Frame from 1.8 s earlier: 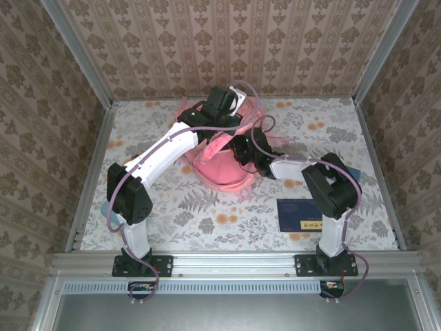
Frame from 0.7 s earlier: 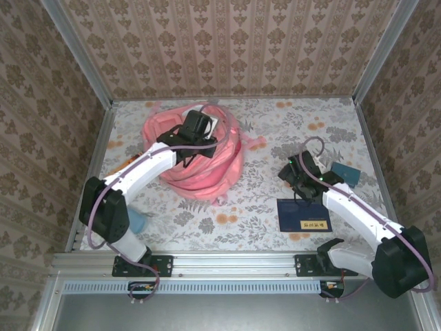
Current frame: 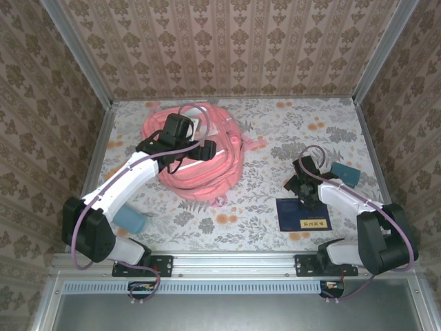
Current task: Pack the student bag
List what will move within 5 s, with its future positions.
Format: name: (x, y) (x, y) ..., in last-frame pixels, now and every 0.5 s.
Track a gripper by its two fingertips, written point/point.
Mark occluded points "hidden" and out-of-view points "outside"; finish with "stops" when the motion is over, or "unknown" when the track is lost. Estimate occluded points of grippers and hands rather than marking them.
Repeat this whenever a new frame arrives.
navy blue book: (303, 214) (287, 206) (272, 197) (269, 196) (272, 198) (272, 198) (272, 197) (271, 197) (272, 194) (272, 182) (253, 157)
robot's left gripper: (188, 144)/(211, 148) (188, 147)/(212, 150) (198, 153)/(220, 156) (201, 154)/(222, 157) (219, 160)/(237, 163) (248, 179)/(258, 181) (256, 190)/(261, 191) (257, 191)/(260, 192) (257, 191)/(259, 191) (245, 167)/(258, 168) (222, 155)/(239, 151)
robot's right gripper: (292, 188)/(308, 203) (254, 171)/(269, 179) (248, 178)/(261, 184) (243, 198)/(257, 203) (274, 191)/(289, 198) (283, 198)/(296, 205) (282, 199)/(291, 204) (282, 200)/(289, 204) (285, 195)/(285, 195) (286, 177)/(286, 177) (263, 152)/(263, 153)

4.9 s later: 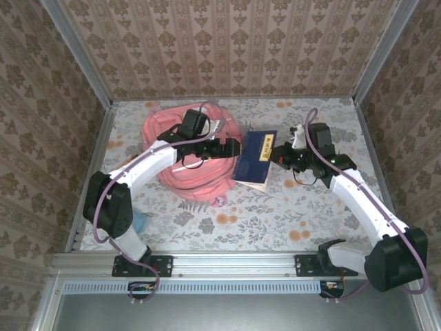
navy blue book: (255, 159) (243, 153) (230, 145) (222, 136) (219, 128) (215, 120) (214, 120) (236, 130) (267, 137) (269, 146) (269, 148)
robot's left gripper: (221, 154)/(240, 152) (232, 150)/(240, 146) (228, 142)/(229, 141) (209, 122)/(210, 121) (205, 114)/(206, 113) (208, 116)/(208, 115) (206, 118)/(206, 116) (188, 144)/(199, 133) (197, 160)/(216, 165) (205, 164)/(217, 172) (203, 167)/(212, 175)
robot's right gripper: (268, 156)/(268, 156) (254, 148)/(254, 148) (254, 144)/(262, 150) (232, 142)/(240, 156) (222, 130)/(225, 147) (225, 126)/(224, 139) (226, 130)/(226, 134) (247, 135)/(248, 137) (276, 144)/(277, 145) (278, 151)/(279, 152) (277, 153)/(278, 154)

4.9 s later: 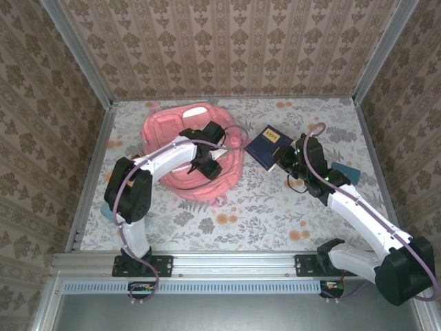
pink backpack: (193, 150) (193, 150) (197, 148) (205, 149) (209, 150) (212, 150) (213, 150) (214, 151) (213, 146) (217, 147) (222, 147)
navy blue book: (269, 148) (268, 148) (272, 149) (253, 155) (233, 152) hidden hidden hidden hidden hidden hidden
robot's left gripper: (203, 167)/(212, 174) (205, 168)/(211, 174) (209, 148)/(210, 148) (212, 127)/(213, 127) (218, 126)/(218, 126) (218, 126)/(218, 126) (217, 125)/(217, 125) (218, 126)/(218, 126) (224, 132)/(240, 139) (167, 157)/(185, 151) (180, 152)/(195, 145)
robot's right gripper: (277, 153)/(278, 154) (276, 153)/(278, 154) (284, 155)/(285, 156) (267, 158)/(268, 159) (240, 160)/(241, 161) (221, 147)/(222, 148) (216, 148)/(222, 158) (239, 161)/(245, 169) (275, 154)/(290, 166) (240, 135)/(260, 140) (248, 151)/(266, 156)

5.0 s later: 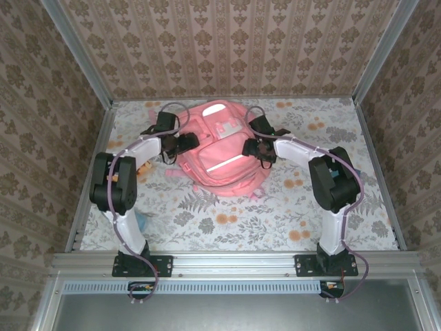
pink backpack: (222, 147) (231, 149) (236, 150) stops
orange paperback book: (128, 172) (128, 172) (129, 171) (135, 169) (159, 174) (160, 174) (172, 185) (180, 192) stops
robot's left gripper: (181, 151)/(196, 145) (175, 143)/(194, 136) (130, 178)/(148, 163) (143, 175)/(159, 159) (164, 169)/(182, 156) (155, 172)/(161, 168) (172, 182)/(177, 179) (160, 189)/(169, 181) (163, 199)/(173, 190) (168, 199)/(177, 188) (168, 198)/(175, 191)
robot's right gripper: (249, 152)/(266, 156) (261, 154)/(280, 162) (249, 155)/(269, 161) (246, 156)/(266, 163) (245, 156)/(265, 163) (225, 161)/(245, 165) (210, 170)/(228, 172) (189, 185)/(201, 184) (189, 190)/(197, 190) (189, 190)/(196, 190) (192, 187)/(192, 187)

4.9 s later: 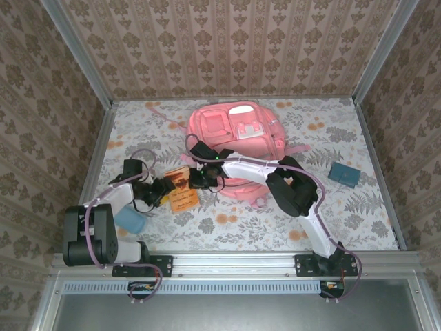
orange paperback book: (181, 190) (183, 188) (191, 182) (193, 179) (187, 175) (186, 151) (196, 125) (202, 116) (205, 118) (235, 123) (281, 135)
robot's left gripper: (168, 197)/(175, 190) (165, 198)/(176, 183) (171, 191)/(181, 178) (181, 190)/(189, 179) (183, 179)/(185, 177) (170, 154)/(172, 152) (193, 129)/(194, 127) (196, 119)/(197, 116) (197, 124)/(198, 121) (191, 144)/(203, 131) (216, 155)/(237, 159)
robot's right gripper: (192, 188)/(194, 188) (194, 184)/(194, 184) (201, 179)/(201, 179) (205, 176)/(205, 176) (204, 173)/(211, 177) (219, 155)/(236, 165) (216, 139)/(222, 154) (211, 126)/(211, 143) (214, 126)/(214, 131) (235, 135)/(237, 138) (290, 143)/(293, 146)

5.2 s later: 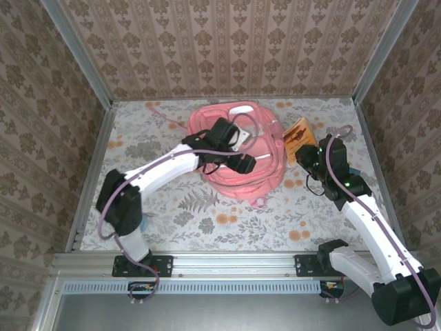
pink backpack: (236, 150) (236, 150) (236, 150) (235, 147) (235, 144) (235, 141) (240, 142) (247, 150) (247, 150) (242, 149) (232, 147)
orange paperback book: (300, 141) (304, 146) (308, 150) (311, 152) (313, 153) (288, 151) (256, 156) (241, 146) hidden (237, 144) (231, 142)
robot's left gripper: (234, 155)/(250, 164) (248, 163)/(260, 175) (246, 161)/(258, 175) (250, 162)/(254, 168) (248, 140)/(249, 141) (246, 123)/(247, 123) (248, 119)/(248, 119) (248, 120)/(248, 120) (247, 122)/(247, 122) (243, 121)/(243, 121) (231, 123)/(232, 123)
robot's right gripper: (300, 150)/(303, 153) (312, 158)/(315, 161) (311, 161)/(314, 165) (310, 161)/(312, 165) (312, 162)/(315, 166) (292, 161)/(294, 163) (261, 162)/(263, 165) (248, 153)/(250, 156) (240, 144)/(245, 156) (259, 155)/(263, 164) (277, 165)/(285, 173)

